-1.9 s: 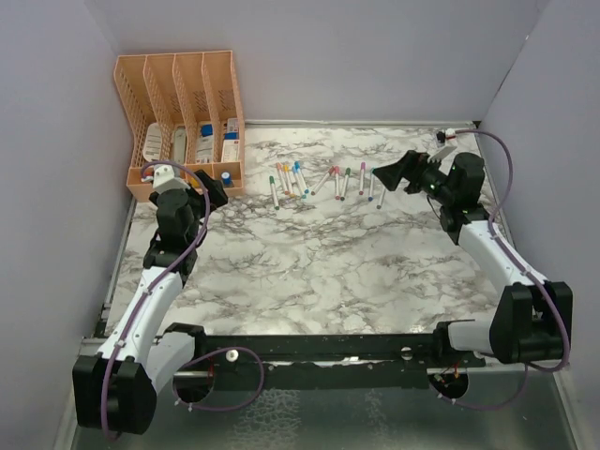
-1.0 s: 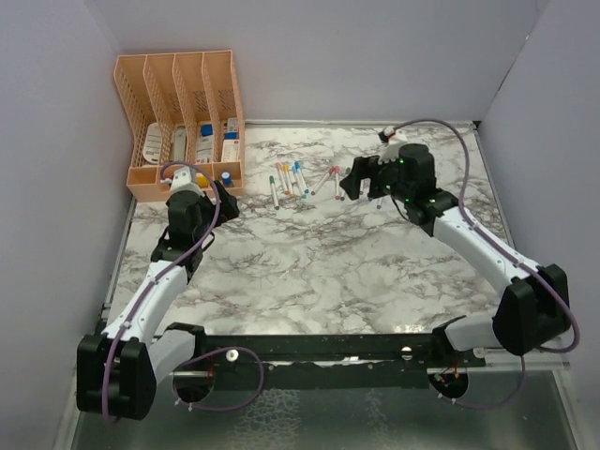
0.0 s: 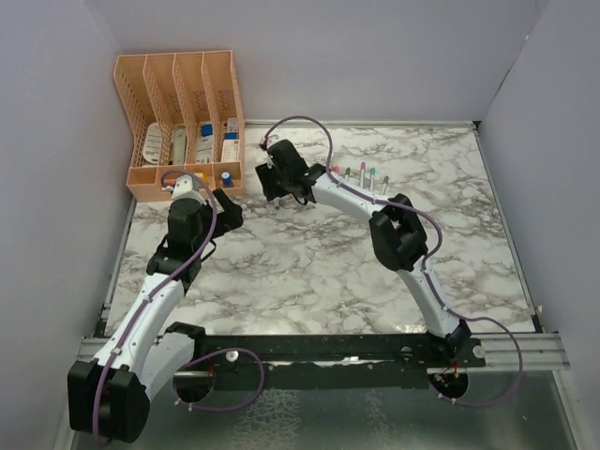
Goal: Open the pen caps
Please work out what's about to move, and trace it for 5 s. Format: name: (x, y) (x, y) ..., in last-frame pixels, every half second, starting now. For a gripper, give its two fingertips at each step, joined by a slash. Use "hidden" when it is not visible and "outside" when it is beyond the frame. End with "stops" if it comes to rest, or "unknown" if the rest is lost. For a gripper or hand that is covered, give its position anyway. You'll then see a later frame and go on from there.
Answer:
white pen body with green end: (275, 194) (275, 194) (275, 194) (293, 215) (307, 217) (308, 217) (308, 215) (307, 215) (306, 215) (308, 216) (310, 217)
green pen cap: hidden hidden hidden (287, 205) (297, 203) (298, 203) (298, 201) (297, 200) (297, 200) hidden hidden
robot's left gripper: (210, 218)/(239, 207) (208, 220)/(237, 209) (205, 221)/(235, 210) (215, 220)/(242, 209) (262, 213)/(283, 203) (284, 195)/(302, 186) (291, 197)/(306, 189) (295, 196)/(305, 191) (300, 192)/(301, 191) (301, 193)/(302, 192) (304, 194)/(305, 193)
robot's right gripper: (265, 193)/(279, 186) (265, 202)/(278, 195) (268, 200)/(272, 198) (292, 221)/(293, 220) (308, 221)/(309, 221) (308, 221)/(309, 220) (305, 217)/(307, 216) (305, 217)/(306, 216) (304, 219)/(305, 218) (292, 223)/(313, 208) (295, 215)/(299, 212)

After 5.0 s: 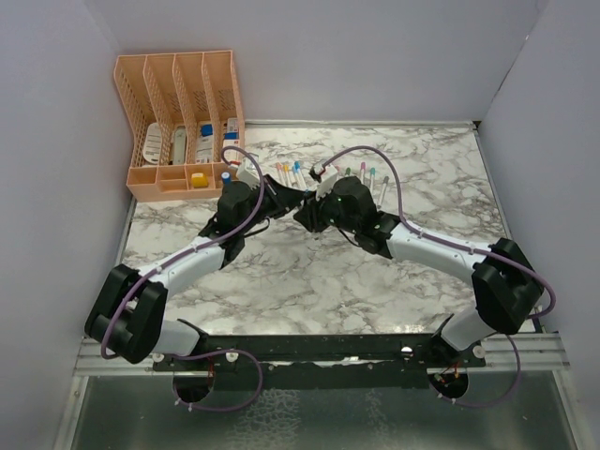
white pen body with green end: (310, 217) (311, 220) (315, 230) (329, 255) (352, 226) (381, 210) (374, 217) (360, 224) (356, 227) stops
robot's left gripper: (304, 194)/(305, 193) (301, 196)/(303, 196) (303, 203)/(305, 203) (256, 180)/(258, 178) (258, 195)/(260, 194) (257, 220)/(259, 219) (254, 223)/(259, 222) (253, 223)/(261, 222) (240, 208)/(260, 205) (233, 214)/(263, 208) (232, 205)/(262, 196)
robot's right gripper: (295, 215)/(299, 212) (297, 220)/(299, 218) (300, 227)/(302, 226) (315, 250)/(317, 249) (343, 218)/(346, 217) (376, 205)/(379, 205) (368, 214)/(371, 214) (352, 225)/(354, 224) (350, 222)/(353, 222) (342, 219)/(360, 219) (346, 182)/(376, 182)

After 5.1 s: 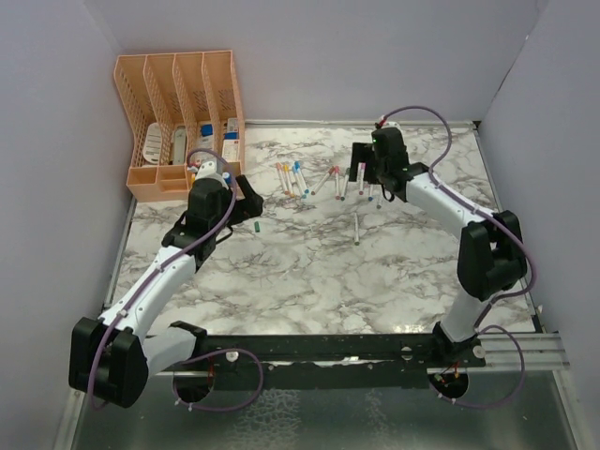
white pen body with grey end: (382, 194) (382, 194) (383, 194) (386, 193) (380, 184) (355, 193) (332, 211) (320, 217) stops
grey pen cap: hidden hidden hidden hidden hidden (345, 175) (320, 195) (309, 200) (308, 200) (307, 199) hidden
robot's left gripper: (232, 207)/(261, 198) (235, 207)/(263, 198) (237, 208)/(264, 199) (237, 209)/(264, 200) (251, 203)/(274, 195) (285, 190)/(308, 184) (297, 194)/(319, 189) (303, 197)/(320, 193) (306, 195)/(317, 192) (309, 189)/(312, 188) (310, 189)/(312, 188)
robot's right gripper: (353, 173)/(383, 174) (371, 192)/(396, 194) (380, 196)/(399, 199) (384, 198)/(389, 199) (390, 196)/(391, 196) (353, 198)/(354, 198) (328, 214)/(329, 213) (318, 217)/(318, 216) (315, 217)/(316, 217) (314, 218)/(315, 217) (308, 223)/(322, 211)

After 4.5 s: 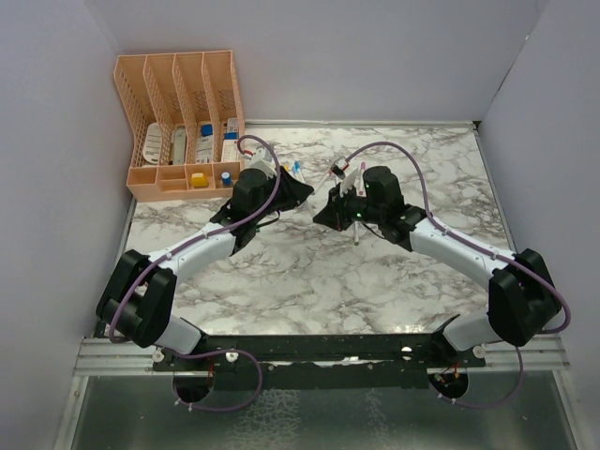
white pen body with grey end: (317, 217) (317, 216) (317, 215) (327, 214) (345, 214) (367, 211) (378, 213) (380, 216) (375, 222) (369, 227) (368, 228)
grey pen cap: (307, 199) hidden hidden hidden hidden hidden hidden (269, 230) stops
robot's left gripper: (309, 189)/(312, 188) (310, 189)/(312, 188) (315, 192)/(317, 191) (308, 187)/(310, 187) (274, 159)/(276, 158) (278, 217)/(280, 216) (270, 225)/(273, 224) (263, 224)/(275, 222) (259, 205)/(274, 202) (251, 193)/(267, 189) (246, 193)/(264, 187)
robot's right gripper: (314, 218)/(315, 217) (308, 223)/(322, 211) (307, 215)/(314, 209) (308, 212)/(309, 211) (327, 230)/(328, 229) (368, 201)/(370, 201) (377, 205)/(379, 205) (380, 210)/(382, 210) (373, 217)/(375, 217) (366, 222)/(369, 222) (358, 213)/(376, 213)

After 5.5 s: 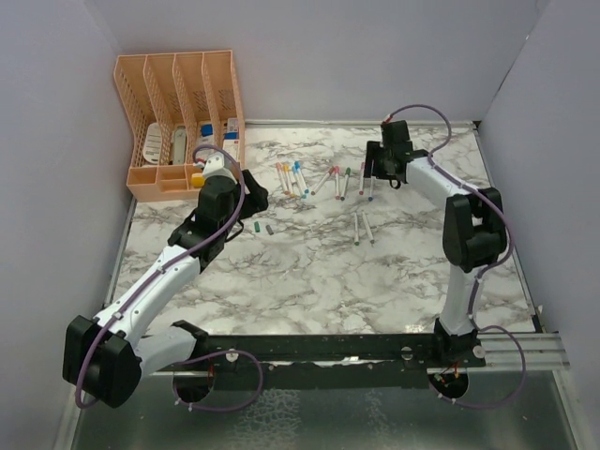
white pen body with blue end: (371, 186) (371, 186) (375, 186) (376, 188) (365, 194) (338, 219) (331, 226) (328, 228) stops
teal pen cap: hidden hidden hidden hidden (357, 176) (327, 202) (319, 209) (316, 211) stops
robot's left gripper: (243, 197)/(265, 190) (244, 195)/(266, 189) (246, 197)/(268, 190) (263, 198)/(286, 191) (284, 193)/(305, 185) (302, 196)/(321, 188) (312, 204)/(327, 198) (316, 205)/(326, 201) stops
robot's right gripper: (366, 174)/(384, 175) (370, 180)/(385, 181) (372, 183)/(381, 184) (378, 185)/(379, 185) (369, 177)/(370, 177) (334, 215)/(335, 215) (324, 220)/(325, 220) (321, 223)/(322, 222) stops

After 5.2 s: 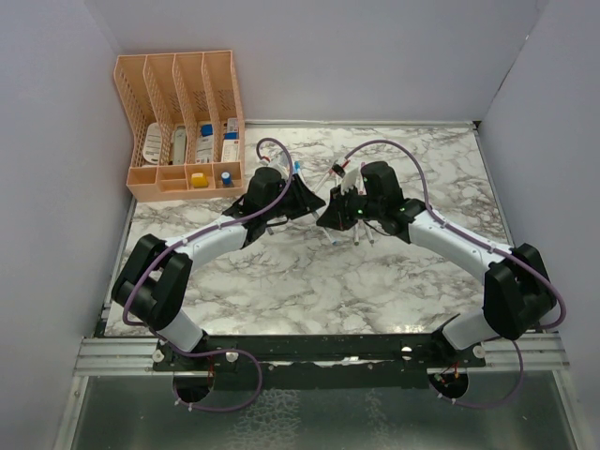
white pen body with blue end: (325, 227) (324, 226) (323, 226) (324, 221) (334, 232) (363, 218) (382, 204) (386, 208) (383, 213) (381, 218) (381, 220)
teal pen cap: (314, 210) (314, 209) (314, 208) hidden hidden hidden hidden hidden hidden (284, 228) (284, 228)
robot's left gripper: (320, 204)/(325, 202) (322, 202)/(324, 201) (323, 200)/(325, 199) (323, 197)/(325, 196) (309, 163)/(310, 162) (299, 182)/(302, 181) (290, 214)/(292, 214) (283, 220)/(286, 220) (276, 218)/(285, 217) (268, 208)/(279, 206) (264, 186)/(277, 184)
robot's right gripper: (318, 222)/(319, 221) (316, 224)/(321, 220) (312, 224)/(322, 217) (316, 223)/(317, 222) (329, 235)/(330, 234) (357, 211)/(360, 211) (382, 201)/(384, 200) (384, 206)/(386, 206) (382, 212)/(385, 212) (379, 219)/(381, 219) (373, 219)/(383, 219)

